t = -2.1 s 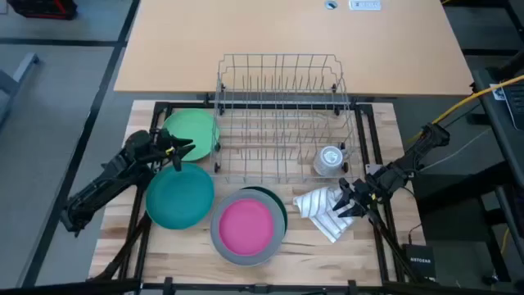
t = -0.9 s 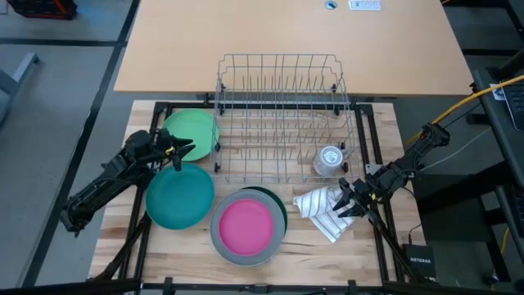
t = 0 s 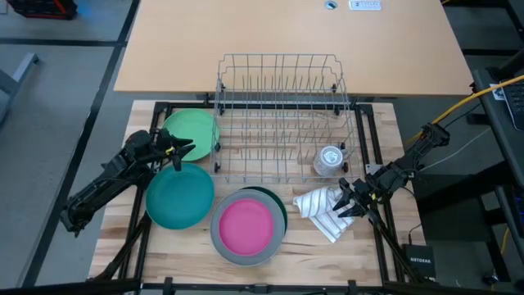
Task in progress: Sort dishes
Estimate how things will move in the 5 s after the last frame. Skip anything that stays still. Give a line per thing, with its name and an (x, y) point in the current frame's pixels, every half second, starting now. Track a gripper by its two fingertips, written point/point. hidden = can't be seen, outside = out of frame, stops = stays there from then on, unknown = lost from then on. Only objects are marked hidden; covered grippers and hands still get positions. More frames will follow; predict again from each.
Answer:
robot's right gripper: (337, 216)/(332, 210) (337, 216)/(332, 210) (336, 216)/(332, 210) (338, 213)/(333, 207) (337, 200)/(332, 195) (337, 189)/(332, 184) (339, 175)/(336, 170) (326, 178)/(325, 171) (296, 184)/(297, 177) (270, 187)/(273, 184) (267, 200)/(272, 199)

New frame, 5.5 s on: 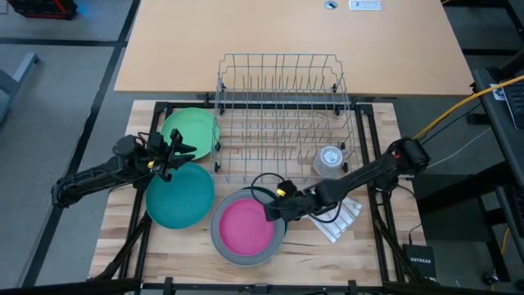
pink plate: (246, 226) (246, 226) (245, 227) (245, 227) (244, 227) (243, 225) (254, 191) (271, 147) (282, 135) (285, 128) (278, 132)
robot's left gripper: (197, 151)/(196, 157) (197, 151)/(196, 157) (198, 151)/(196, 157) (198, 152)/(197, 158) (198, 152)/(197, 158) (198, 152)/(196, 158) (198, 152)/(197, 158) (197, 151)/(196, 157) (206, 147)/(206, 154) (224, 138)/(225, 146) (246, 136)/(247, 143)
robot's right gripper: (266, 211)/(271, 209) (269, 211)/(274, 210) (268, 217)/(273, 217) (267, 219)/(268, 219) (264, 218)/(265, 218) (260, 207)/(261, 206) (270, 170)/(270, 170) (278, 135)/(278, 134) (284, 122)/(284, 121) (286, 115)/(286, 114) (278, 117)/(278, 116)

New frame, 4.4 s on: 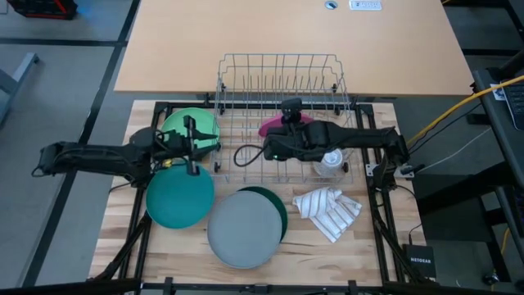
pink plate: (287, 128) (280, 131) (272, 134) (268, 135) (266, 137) (261, 139) (258, 138) (254, 136) (250, 129) (253, 120) (258, 120)
robot's left gripper: (219, 139)/(220, 146) (244, 140)/(245, 148) (245, 129)/(246, 137) (246, 139)/(247, 147) (244, 132)/(246, 139) (242, 130)/(245, 137) (242, 131)/(245, 137) (239, 126)/(239, 127) (232, 115)/(232, 115) (233, 111)/(233, 111) (248, 118)/(248, 118)
robot's right gripper: (286, 114)/(286, 113) (280, 116)/(280, 115) (275, 118)/(275, 117) (273, 117)/(273, 117) (269, 120)/(269, 120) (266, 122)/(266, 121) (263, 125)/(263, 125) (260, 128)/(261, 125) (260, 111)/(263, 108) (302, 117)/(304, 117) (275, 135)/(276, 137)

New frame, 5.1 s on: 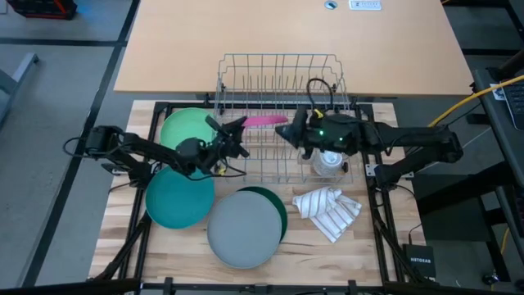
pink plate: (260, 120) (252, 114) (251, 113) (251, 115) (249, 116) (249, 118) (250, 121) (250, 124) (254, 129) (259, 134) (264, 140)
robot's left gripper: (248, 118)/(248, 118) (243, 115)/(243, 115) (243, 115)/(243, 115) (244, 121)/(244, 121) (242, 121)/(242, 121) (243, 123)/(243, 123) (243, 123)/(245, 124) (238, 127)/(246, 134) (216, 123)/(226, 131) (209, 120)/(220, 127) (215, 124)/(225, 132)
robot's right gripper: (276, 128)/(277, 130) (280, 112)/(280, 115) (270, 119)/(270, 122) (272, 113)/(272, 116) (263, 109)/(263, 112) (261, 108)/(260, 111) (259, 109)/(259, 110) (256, 111)/(256, 112) (249, 118)/(249, 118) (270, 120)/(270, 120) (264, 135)/(265, 135)

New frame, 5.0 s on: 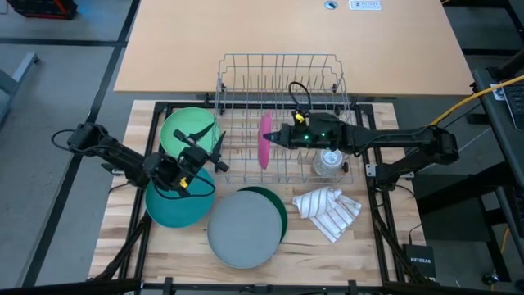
robot's right gripper: (264, 135)/(265, 135) (265, 135)/(266, 135) (267, 141)/(268, 141) (269, 144)/(269, 144) (266, 143)/(267, 143) (263, 146)/(264, 146) (267, 152)/(267, 152) (270, 153)/(270, 153) (271, 151)/(273, 149) (271, 155)/(271, 155) (271, 160)/(271, 160)

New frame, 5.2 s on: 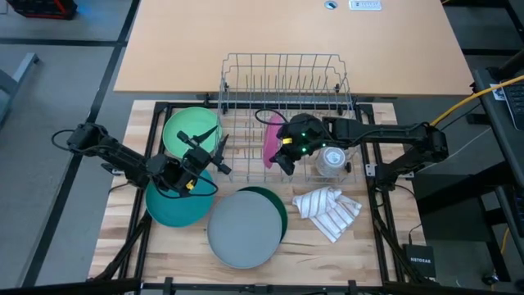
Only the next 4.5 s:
robot's left gripper: (219, 127)/(228, 135) (219, 127)/(228, 135) (219, 127)/(228, 135) (219, 127)/(228, 135) (219, 127)/(228, 135) (219, 127)/(228, 135) (222, 134)/(231, 142) (233, 173)/(238, 183) (238, 196)/(239, 208) (238, 204)/(238, 216)
robot's right gripper: (271, 161)/(271, 160) (272, 160)/(272, 160) (271, 164)/(271, 164) (271, 159)/(271, 159) (274, 161)/(276, 157) (283, 160)/(286, 155) (291, 166)/(296, 162) (287, 192)/(293, 187) (280, 216)/(287, 215) (273, 221)/(281, 221)

